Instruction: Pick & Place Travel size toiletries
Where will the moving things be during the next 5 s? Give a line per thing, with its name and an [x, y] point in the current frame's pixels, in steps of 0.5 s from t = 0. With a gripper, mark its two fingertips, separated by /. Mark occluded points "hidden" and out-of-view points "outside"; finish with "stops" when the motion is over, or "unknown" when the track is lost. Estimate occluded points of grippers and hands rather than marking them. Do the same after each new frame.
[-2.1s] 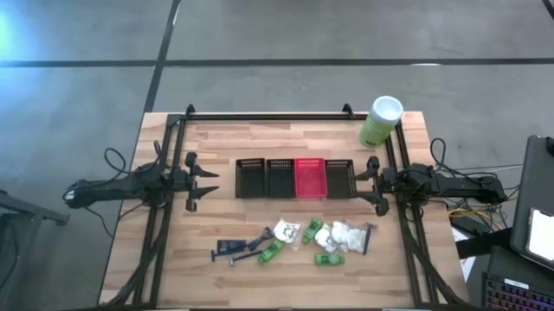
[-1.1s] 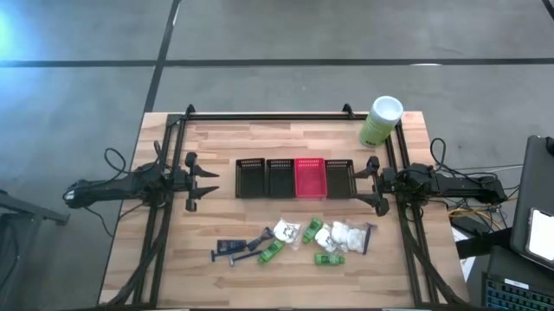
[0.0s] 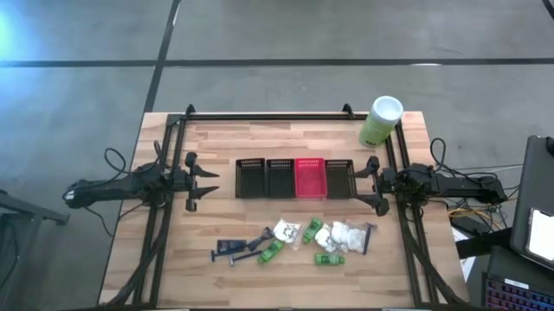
robot's right gripper: [351, 195]/[348, 178] [351, 194]/[348, 179] [353, 190]/[349, 180] [354, 185]/[349, 184] [350, 193]/[348, 197] [349, 218]/[356, 223] [364, 236]/[378, 237] [364, 239]/[378, 239] [365, 240]/[376, 241] [366, 240]/[374, 241] [369, 240]/[370, 240]

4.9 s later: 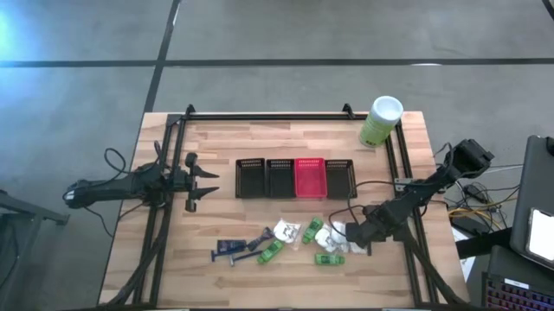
blue disposable razor: [370, 240] [372, 238] [345, 208] [331, 191] [317, 178] [313, 180] stops
robot's right gripper: [370, 240]/[370, 240] [370, 237]/[372, 237] [342, 206]/[343, 205] [337, 179]/[339, 179] [313, 178]/[314, 178] [305, 180]/[310, 179] [325, 189]/[335, 183] [351, 231]/[362, 223] [357, 259]/[368, 249] [350, 259]/[364, 250] [318, 251]/[330, 251]

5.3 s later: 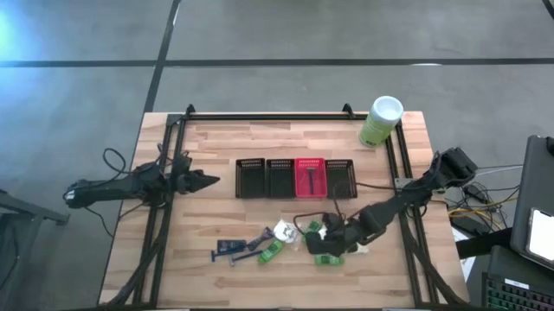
white plastic-wrapped packet: [358, 241] [358, 241] hidden hidden hidden hidden hidden [344, 232] [332, 227] [317, 226] [312, 219]
robot's left gripper: [220, 179]/[219, 181] [220, 174]/[220, 175] [221, 175]/[220, 176] [220, 171]/[220, 173] [220, 169]/[220, 171] [220, 169]/[220, 171] [220, 168]/[220, 170] [220, 168]/[220, 170] [220, 176]/[216, 177] [240, 173]/[239, 182] [280, 188]/[276, 199]
robot's right gripper: [309, 252]/[320, 252] [293, 252]/[305, 255] [293, 250]/[305, 250] [349, 252]/[364, 248] [345, 253]/[363, 247] [353, 250]/[369, 244] [358, 252]/[362, 250] [361, 245]/[361, 245] [335, 237]/[335, 237] [321, 238]/[321, 238] [317, 231]/[317, 231]

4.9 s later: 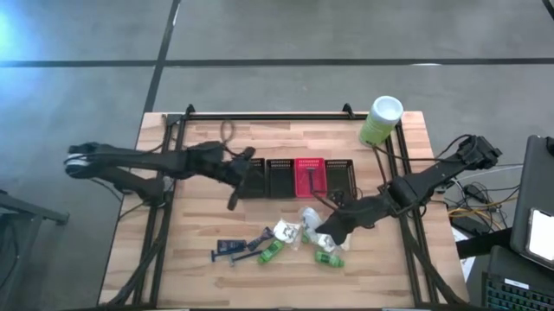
white plastic-wrapped packet: [312, 219] [312, 219] [313, 219] [313, 217] [313, 216] [313, 215] [311, 212] [308, 206] stops
robot's left gripper: [274, 184]/[271, 195] [299, 196]/[293, 206] [307, 203]/[300, 213] [308, 209]/[302, 218] [306, 212]/[305, 214] [302, 207]/[302, 207] [298, 202]/[298, 202] [298, 198]/[298, 198] [298, 197]/[298, 197] [297, 201]/[297, 201] [300, 194]/[298, 199]
robot's right gripper: [317, 231]/[317, 231] [318, 231]/[318, 231] [319, 230]/[319, 230] [318, 227]/[318, 227] [318, 227]/[318, 227] [328, 231]/[330, 229] [324, 216]/[329, 207] [306, 201]/[311, 190] [299, 207]/[304, 196] [300, 204]/[302, 200] [309, 200]/[309, 200]

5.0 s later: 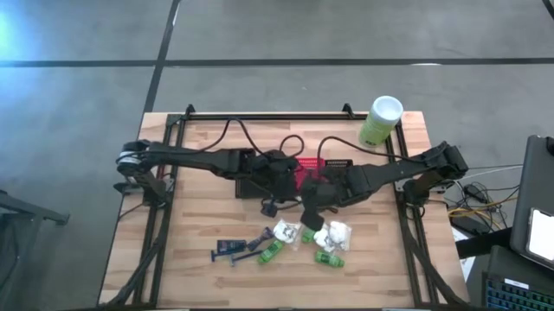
white plastic-wrapped packet: [306, 202] [318, 189] [329, 176] [336, 168] stops
robot's left gripper: [300, 194]/[298, 199] [288, 180]/[284, 193] [285, 183]/[283, 195] [283, 171]/[283, 183] [281, 165]/[283, 177] [281, 161]/[283, 172] [281, 161]/[283, 172] [278, 164]/[280, 175] [277, 164]/[279, 175] [269, 170]/[270, 180] [263, 177]/[263, 187]
robot's right gripper: [309, 200]/[309, 200] [338, 179]/[338, 179] [339, 169]/[339, 169] [338, 163]/[338, 163] [337, 158]/[337, 158] [344, 161]/[345, 158] [349, 164]/[354, 153] [351, 197]/[357, 185] [350, 226]/[361, 224] [337, 229]/[351, 227] [325, 235]/[338, 234]

